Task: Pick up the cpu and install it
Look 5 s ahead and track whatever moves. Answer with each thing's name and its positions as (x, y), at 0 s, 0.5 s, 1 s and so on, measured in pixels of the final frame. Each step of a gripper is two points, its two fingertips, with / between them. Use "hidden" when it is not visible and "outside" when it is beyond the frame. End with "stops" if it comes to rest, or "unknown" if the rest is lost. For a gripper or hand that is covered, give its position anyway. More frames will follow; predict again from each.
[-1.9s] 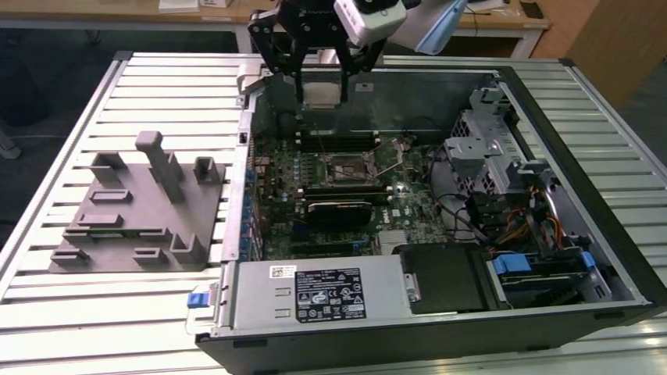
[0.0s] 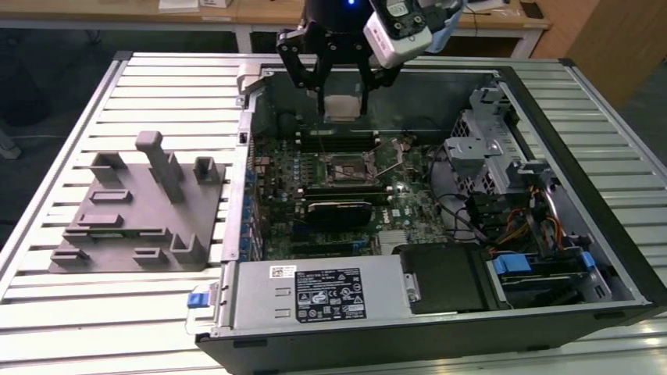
silver square CPU: (342, 107) (347, 110) (351, 111) (357, 114) (361, 117) (363, 122) (363, 127) (363, 131) (363, 135) stops
gripper: (359, 117)/(324, 118) (363, 119)/(329, 120) (368, 121)/(334, 121) (373, 122)/(339, 123) (377, 125)/(344, 126) (378, 130)/(346, 131) (378, 135)/(346, 136) (378, 139)/(346, 140) (377, 142)/(346, 143) stops

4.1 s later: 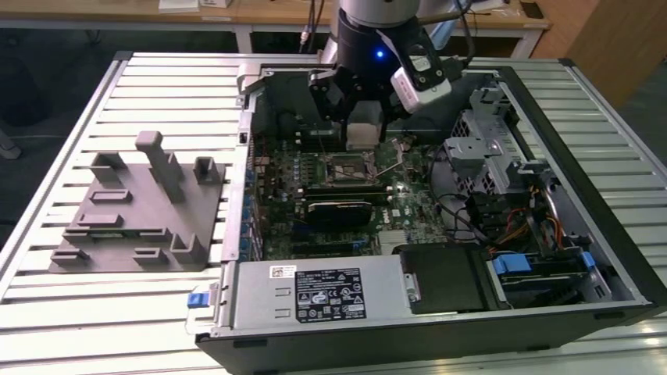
silver square CPU: (363, 135) (364, 138) (364, 140) (366, 142) (367, 145) (366, 147) (366, 150) (365, 152) (365, 154) stops
gripper: (377, 143)/(346, 143) (378, 145)/(347, 146) (378, 148)/(348, 148) (379, 150)/(349, 150) (380, 152)/(350, 153) (381, 155)/(351, 156) (381, 159)/(351, 159) (380, 161)/(351, 161) stops

